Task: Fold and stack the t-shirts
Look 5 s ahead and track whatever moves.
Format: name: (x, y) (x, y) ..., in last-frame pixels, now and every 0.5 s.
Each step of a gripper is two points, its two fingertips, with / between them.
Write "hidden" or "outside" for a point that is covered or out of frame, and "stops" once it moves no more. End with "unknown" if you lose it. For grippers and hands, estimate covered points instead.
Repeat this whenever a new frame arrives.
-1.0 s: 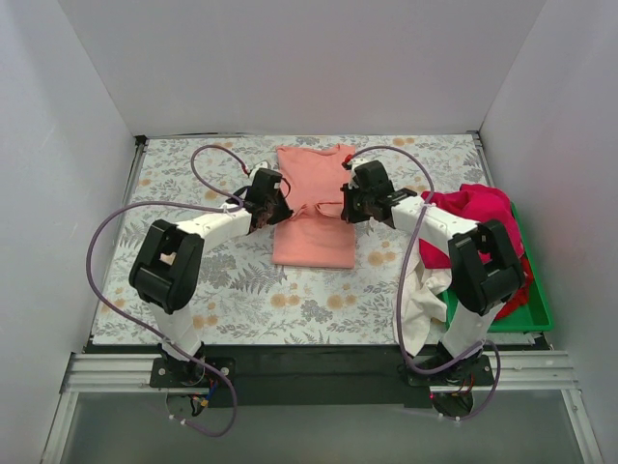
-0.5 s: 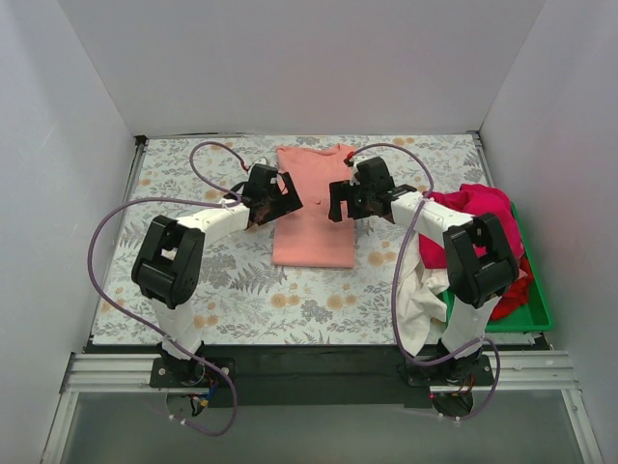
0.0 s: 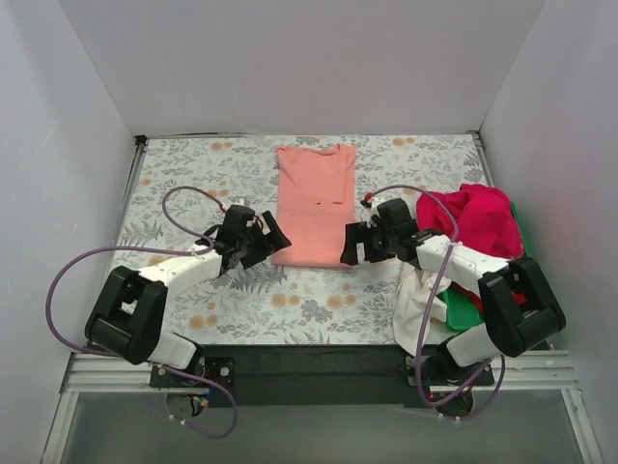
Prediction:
salmon pink t-shirt: (315, 207) (315, 207) (315, 208) (315, 238) (316, 252) (318, 240) (318, 230) (318, 226) (321, 220) stops
robot's left gripper: (266, 257)/(290, 243) (273, 266)/(278, 262) (275, 265)/(276, 264) (271, 295)/(273, 294) (268, 308)/(269, 307) (270, 260)/(271, 259) (274, 208)/(275, 207) (280, 190)/(281, 189) (285, 184)/(288, 182) (273, 195)/(298, 183) (257, 219)/(283, 204)
robot's right gripper: (341, 258)/(366, 253) (343, 266)/(358, 264) (346, 264)/(348, 264) (347, 296)/(347, 296) (346, 324)/(346, 324) (349, 270)/(349, 270) (356, 226)/(356, 226) (358, 209)/(358, 209) (358, 197)/(358, 197) (357, 195)/(378, 199) (349, 222)/(367, 223)

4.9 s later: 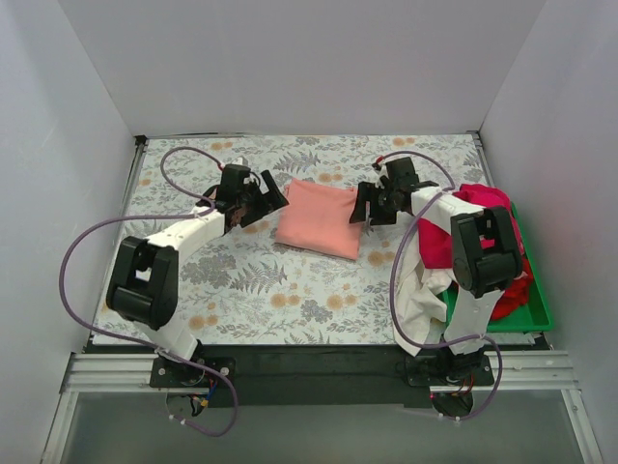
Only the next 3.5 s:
salmon pink t-shirt: (322, 219) (321, 217) (355, 198) (394, 176) (429, 159) stops
robot's left gripper: (261, 216)/(287, 202) (249, 220)/(275, 204) (233, 226)/(260, 208) (225, 227)/(253, 209) (222, 227)/(250, 209) (220, 220)/(247, 200) (215, 224)/(239, 200) (214, 246)/(238, 222)
robot's right gripper: (351, 220)/(370, 222) (350, 222)/(357, 222) (373, 184)/(373, 184) (436, 159)/(436, 159) (456, 156)/(463, 155) (446, 136)/(479, 133) (402, 209)/(430, 211) (394, 247)/(420, 247)

